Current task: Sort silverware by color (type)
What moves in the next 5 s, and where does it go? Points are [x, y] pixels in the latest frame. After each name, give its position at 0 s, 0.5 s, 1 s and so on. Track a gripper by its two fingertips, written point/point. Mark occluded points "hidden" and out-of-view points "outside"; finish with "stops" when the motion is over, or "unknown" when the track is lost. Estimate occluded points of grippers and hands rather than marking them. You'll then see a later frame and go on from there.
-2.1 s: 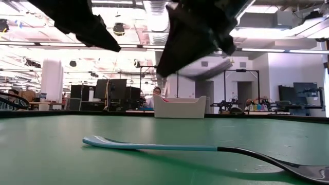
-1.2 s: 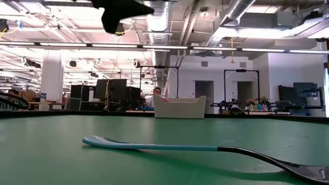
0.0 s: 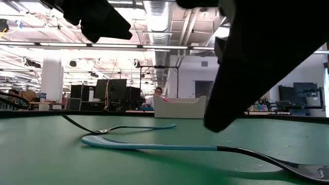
black fork with teal handle: [231, 154] [263, 107] [294, 60] hidden hidden hidden hidden hidden hidden hidden hidden
black fork with blue handle: [118, 128] [118, 128] [118, 128] [118, 128] [118, 128] [118, 128] [118, 128] [121, 128] [167, 121] hidden hidden
robot's left gripper: [130, 36]/[129, 28] [130, 39]/[128, 32] [130, 40]/[129, 35] [130, 40]/[129, 36] [130, 40]/[130, 36] [130, 41]/[129, 37] [110, 56]/[109, 54] [108, 60]/[107, 59] [110, 62]/[110, 61] [109, 62]/[110, 61] [114, 56]/[115, 54]
robot's right gripper: [214, 127]/[213, 131] outside/[224, 181] [310, 67]/[310, 68] outside outside outside/[209, 3] [138, 74]/[141, 76] [133, 132]/[135, 129] [151, 143]/[151, 143] [288, 56]/[288, 56] outside

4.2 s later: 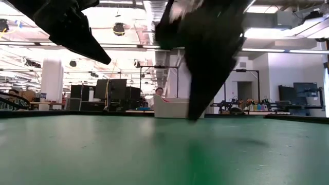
robot's left gripper: [109, 62]/[109, 61] [112, 59]/[113, 57] [117, 52]/[119, 50] [119, 27]/[122, 25] [103, 30]/[104, 27] [93, 17]/[94, 15] [93, 17]/[92, 17] [84, 20]/[84, 20] [77, 26]/[77, 26] [76, 36]/[76, 36] [76, 36]/[76, 36]
robot's right gripper: [191, 121]/[191, 121] outside outside outside [180, 2]/[182, 9] outside outside/[217, 5] [252, 17]/[249, 23] [271, 30]/[265, 36] [267, 46]/[262, 50] [266, 50]/[261, 54]

